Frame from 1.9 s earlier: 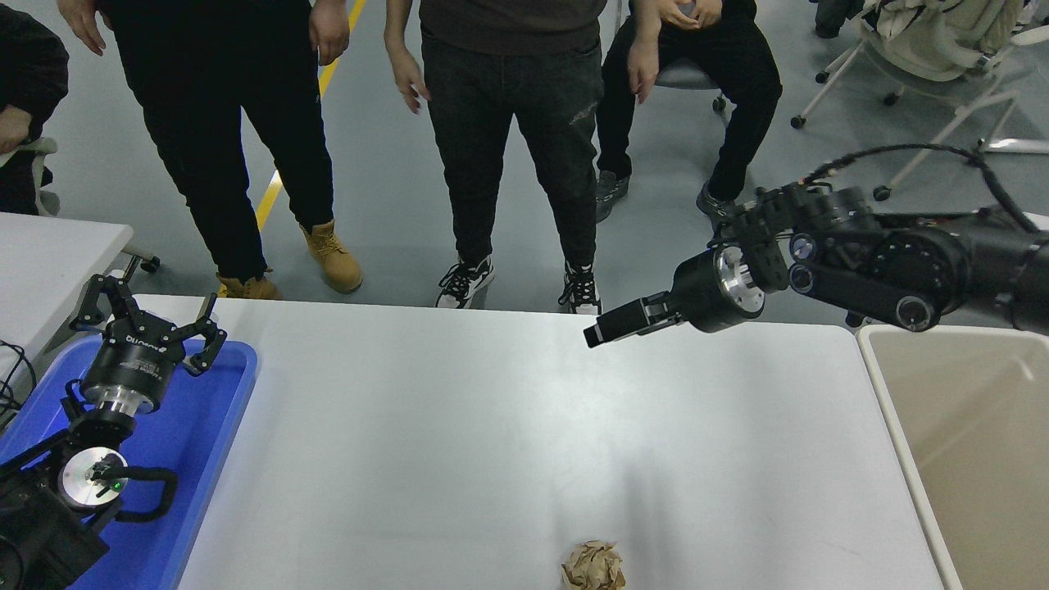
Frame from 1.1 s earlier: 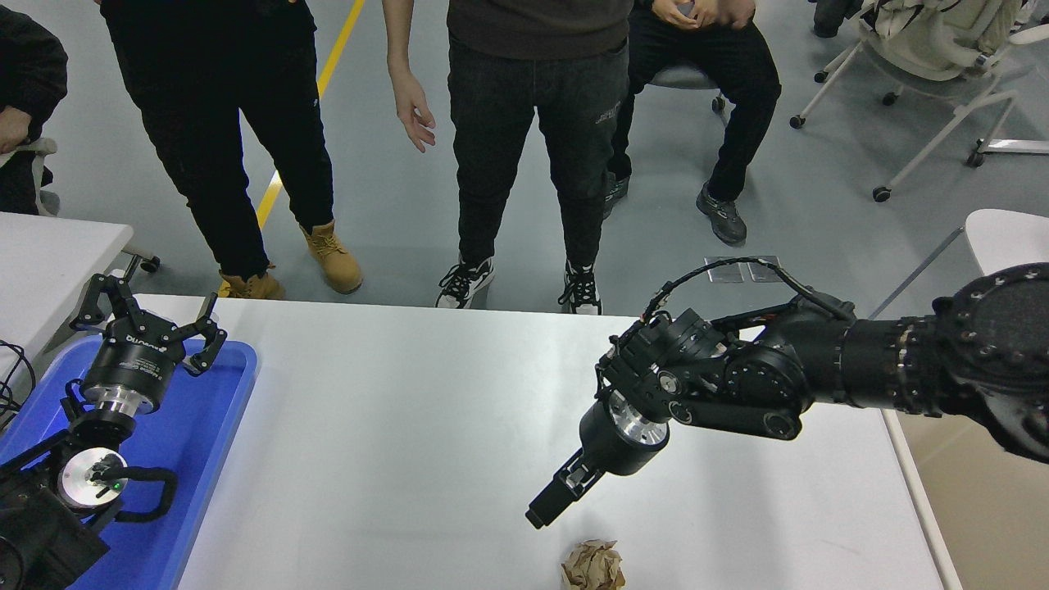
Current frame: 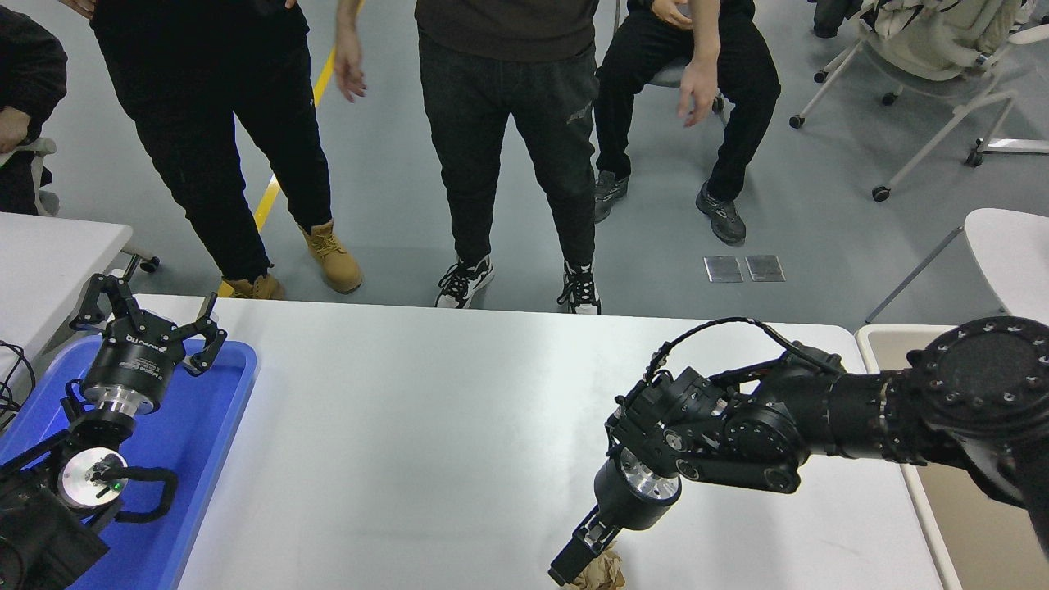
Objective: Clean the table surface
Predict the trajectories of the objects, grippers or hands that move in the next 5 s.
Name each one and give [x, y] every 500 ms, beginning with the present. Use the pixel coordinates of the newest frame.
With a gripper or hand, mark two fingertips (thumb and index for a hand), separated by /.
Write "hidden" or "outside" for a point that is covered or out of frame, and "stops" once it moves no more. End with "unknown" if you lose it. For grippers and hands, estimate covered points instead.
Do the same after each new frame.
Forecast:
crumpled brown paper ball: [593, 569] [593, 569] [585, 571] [580, 566] [559, 515] [525, 436] [517, 370] [544, 276] [660, 156] [811, 85] [938, 84]
left hand of person in brown shirt: [364, 87]/[354, 100] [489, 147]/[484, 160] outside outside outside outside outside outside [474, 72]/[457, 98] [473, 123]/[456, 141] [439, 121]/[431, 138]
right hand of person in brown shirt: [680, 111]/[687, 126] [666, 74]/[671, 86] [575, 107]/[580, 121] [583, 117]/[588, 131] [611, 111]/[616, 123] [559, 130]/[564, 144] [611, 129]/[617, 145] [600, 126]/[606, 140] [624, 103]/[630, 117] [681, 49]/[691, 67] [753, 34]/[761, 47]
robot's right gripper: [554, 587]/[592, 540] outside/[604, 550] outside/[590, 573] [581, 588]/[581, 588] [562, 531]/[562, 531] [519, 452]/[519, 452] [513, 382]/[513, 382] [521, 294]/[521, 294] [675, 135]/[675, 135] [858, 73]/[858, 73] [986, 90]/[986, 90]

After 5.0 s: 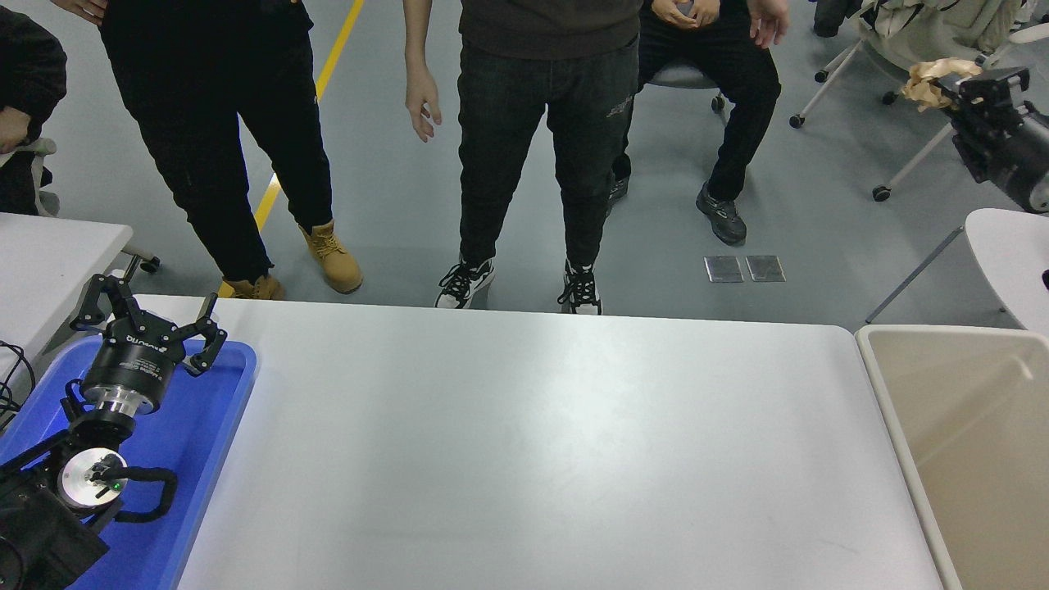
crumpled brown paper ball: [938, 84] hidden hidden hidden [1039, 461] [1026, 468] [1013, 475] hidden hidden hidden hidden
left hand of person in brown shirt: [439, 121]/[431, 138] [428, 121]/[418, 139] [438, 122]/[432, 138] [457, 117]/[451, 132] [458, 110]/[452, 123] [476, 106]/[471, 119] [478, 103]/[473, 115] [471, 105]/[466, 118] [477, 111]/[472, 124] stops
right hand of person in brown shirt: [754, 33]/[762, 46] [717, 88]/[720, 104] [722, 87]/[728, 104] [745, 92]/[752, 107] [743, 97]/[752, 113] [685, 121]/[692, 136] [665, 124]/[671, 140] [643, 122]/[647, 137] [649, 113]/[655, 128] [673, 94]/[685, 109] [656, 132]/[667, 148]
robot's right gripper: [984, 89]/[984, 89] outside outside outside outside [1041, 469]/[1041, 472] [1038, 447]/[1027, 511] [1012, 425]/[1000, 487] [1002, 283]/[978, 343] [973, 141]/[920, 197] [945, 120]/[884, 171]

